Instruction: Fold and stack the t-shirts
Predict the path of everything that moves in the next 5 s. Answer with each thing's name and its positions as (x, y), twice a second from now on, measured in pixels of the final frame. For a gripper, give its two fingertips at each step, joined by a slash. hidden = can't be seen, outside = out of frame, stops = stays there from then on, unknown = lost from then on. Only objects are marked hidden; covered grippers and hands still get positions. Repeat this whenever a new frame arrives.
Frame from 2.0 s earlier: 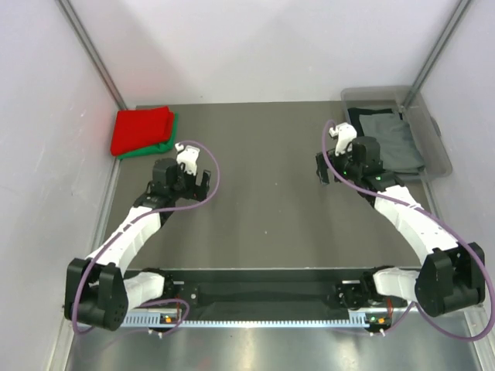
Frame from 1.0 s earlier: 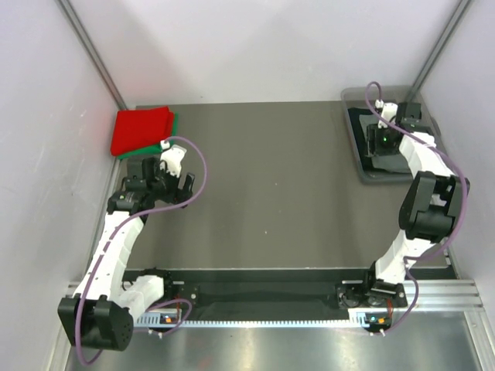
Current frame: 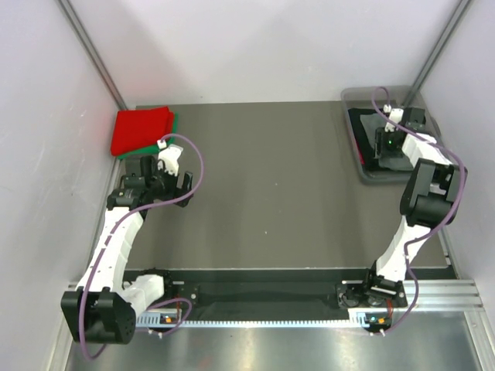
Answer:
grey t-shirt: (391, 143) (391, 143) (391, 142) (386, 142) (351, 154) (288, 199) (288, 199) (288, 199) (288, 196) (288, 188) (293, 190)
robot's left gripper: (171, 185)/(192, 194) (172, 186)/(193, 194) (170, 186)/(191, 194) (171, 187)/(192, 194) (173, 187)/(194, 194) (173, 187)/(193, 194) (172, 187)/(193, 194) (170, 187)/(191, 194) (172, 189)/(192, 194) (222, 188)/(233, 200) (248, 199)/(256, 210)
robot's right gripper: (375, 157)/(385, 156) (378, 153)/(389, 153) (377, 150)/(387, 150) (385, 147)/(385, 147) (355, 107)/(355, 107) (320, 162)/(326, 155) (286, 221)/(287, 211) (275, 235)/(275, 224) (274, 209)/(274, 209) (331, 121)/(331, 121) (346, 131)/(346, 131)

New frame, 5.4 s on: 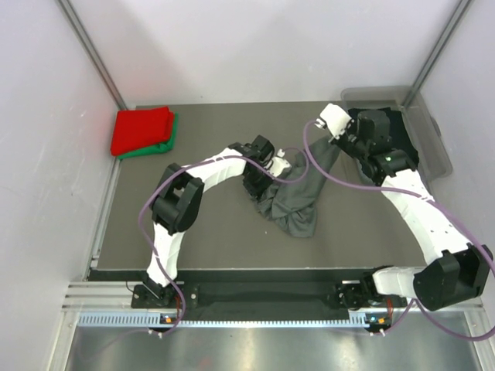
grey t-shirt: (297, 191) (276, 173) (272, 190) (270, 185) (268, 201) stops
robot's left gripper: (259, 199)/(259, 199) (214, 157)/(214, 157) (192, 178)/(192, 178) (205, 168)/(205, 168) (209, 201)/(209, 201) (210, 217)/(210, 217) stops
robot's right gripper: (348, 135)/(348, 135) (367, 129)/(367, 129) (355, 159)/(355, 159) (337, 147)/(337, 147) (331, 210)/(334, 203) (303, 170)/(305, 161) (283, 182)/(283, 175) (275, 184)/(276, 177) (274, 184)/(275, 179) (275, 185)/(275, 182) (277, 184)/(278, 184)

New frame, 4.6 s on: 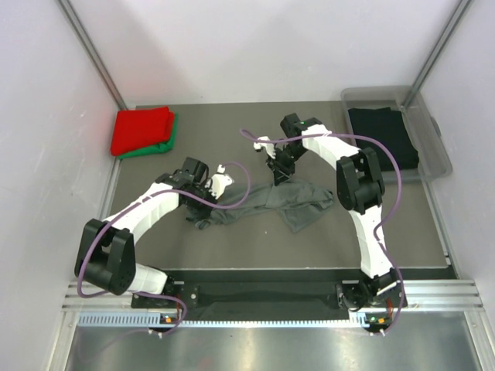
grey t-shirt: (268, 202) (269, 200) (276, 185) (273, 188) (277, 186) (278, 184) (278, 184) (278, 184) (278, 184) (277, 183) (277, 168)
robot's left gripper: (209, 218)/(209, 218) (209, 218)/(209, 218) (212, 189)/(212, 189) (201, 178)/(209, 186) (199, 192)/(209, 201) (204, 204)/(214, 213) (211, 198)/(219, 205) (209, 202)/(216, 208) (210, 204)/(214, 208) (213, 206)/(213, 206) (190, 157)/(190, 157)
robot's right gripper: (275, 186)/(275, 183) (279, 182)/(279, 181) (297, 141)/(298, 140) (303, 151)/(303, 151) (319, 134)/(319, 134) (319, 128)/(319, 128) (319, 128)/(319, 128) (319, 128)/(319, 128) (319, 128)/(319, 128) (319, 132)/(319, 132) (359, 104)/(359, 104)

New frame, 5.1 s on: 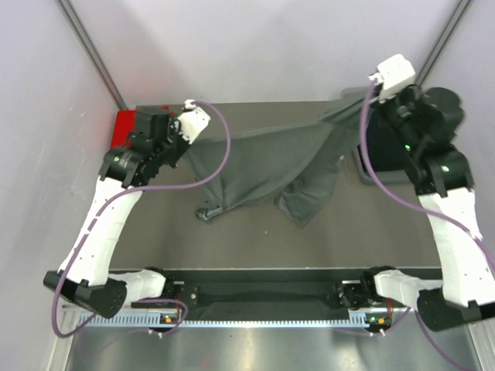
grey t-shirt: (277, 162) (308, 162) (291, 197) (265, 217) (261, 209) (262, 191) (262, 187) (262, 190) (263, 196) stops
robot's left gripper: (178, 147)/(178, 147) (132, 126)/(132, 126) (111, 129)/(111, 129) (169, 164)/(169, 164) (184, 148)/(184, 148) (185, 131)/(185, 131) (189, 134)/(189, 134) (187, 140)/(187, 140) (184, 149)/(184, 149) (184, 157)/(184, 157) (182, 159)/(183, 160)
robot's right gripper: (379, 90)/(379, 90) (446, 110)/(446, 110) (477, 127)/(477, 127) (359, 127)/(359, 127) (328, 123)/(328, 123) (319, 104)/(319, 104) (322, 121)/(322, 121) (330, 125)/(330, 125) (331, 147)/(331, 147) (332, 160)/(332, 160) (332, 165)/(332, 164)

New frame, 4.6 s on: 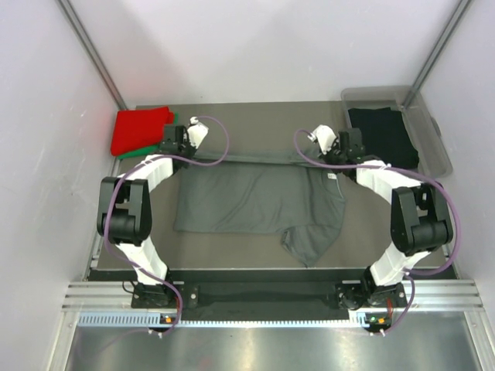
robot's left gripper: (184, 157)/(184, 157) (170, 163)/(184, 173) (190, 155)/(192, 156) (197, 172)/(197, 172) (195, 173)/(196, 173) (191, 170)/(193, 171) (189, 167)/(192, 169) (191, 171)/(194, 172) stops
robot's right gripper: (332, 162)/(332, 162) (329, 175)/(334, 169) (313, 161)/(321, 154) (305, 164)/(311, 159) (297, 188)/(300, 184) (306, 181)/(311, 175) (323, 186)/(330, 179) (332, 189)/(340, 182) (329, 192)/(336, 187) (328, 191)/(332, 188) (330, 169)/(330, 169)

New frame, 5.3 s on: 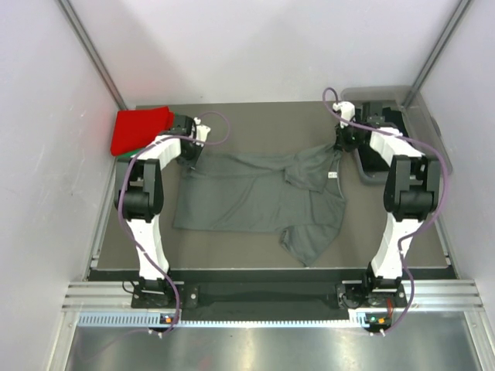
robot's left gripper: (191, 168)/(192, 169) (189, 163)/(189, 163) (187, 154)/(190, 155) (192, 171)/(194, 172) (192, 171)/(194, 172) (191, 172)/(193, 173) (191, 174)/(193, 174) (190, 174)/(193, 175) (190, 174)/(192, 174) (193, 159)/(195, 160) (185, 158)/(196, 161)
robot's right gripper: (335, 148)/(335, 148) (329, 142)/(335, 139) (321, 165)/(325, 159) (312, 179)/(315, 172) (310, 185)/(313, 178) (315, 184)/(316, 183) (317, 184)/(317, 184) (310, 190)/(312, 186) (314, 169)/(317, 165) (328, 152)/(331, 149) (328, 155)/(333, 151)

